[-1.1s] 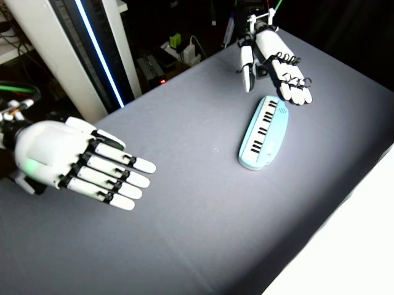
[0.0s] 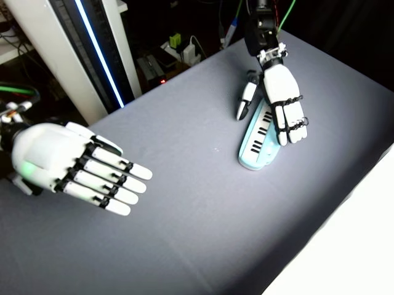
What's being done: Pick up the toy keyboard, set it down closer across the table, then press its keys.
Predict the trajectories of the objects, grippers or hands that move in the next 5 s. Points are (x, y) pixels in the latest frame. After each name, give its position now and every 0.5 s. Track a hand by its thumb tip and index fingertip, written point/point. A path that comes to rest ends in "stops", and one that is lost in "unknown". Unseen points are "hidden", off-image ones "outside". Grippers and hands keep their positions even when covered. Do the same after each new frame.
light blue toy keyboard: (263, 133) (263, 133) (259, 132) (238, 133) (199, 149) (185, 161) stops
left robot hand: (122, 153)/(151, 176) (122, 153)/(151, 176) (121, 153)/(151, 176) (122, 151)/(151, 174) (122, 146)/(150, 170) (125, 137)/(154, 162) (137, 129)/(171, 149) (149, 130)/(183, 150) (149, 132)/(183, 154) (142, 133)/(176, 155) (134, 128)/(168, 148)
right robot hand: (239, 119)/(283, 144) (239, 123)/(286, 149) (241, 123)/(279, 148) (224, 121)/(253, 148) (190, 130)/(204, 163) (184, 138)/(194, 175) (222, 116)/(251, 139) (251, 100)/(290, 110) (259, 93)/(302, 98) (261, 92)/(304, 95) (261, 86)/(308, 86)

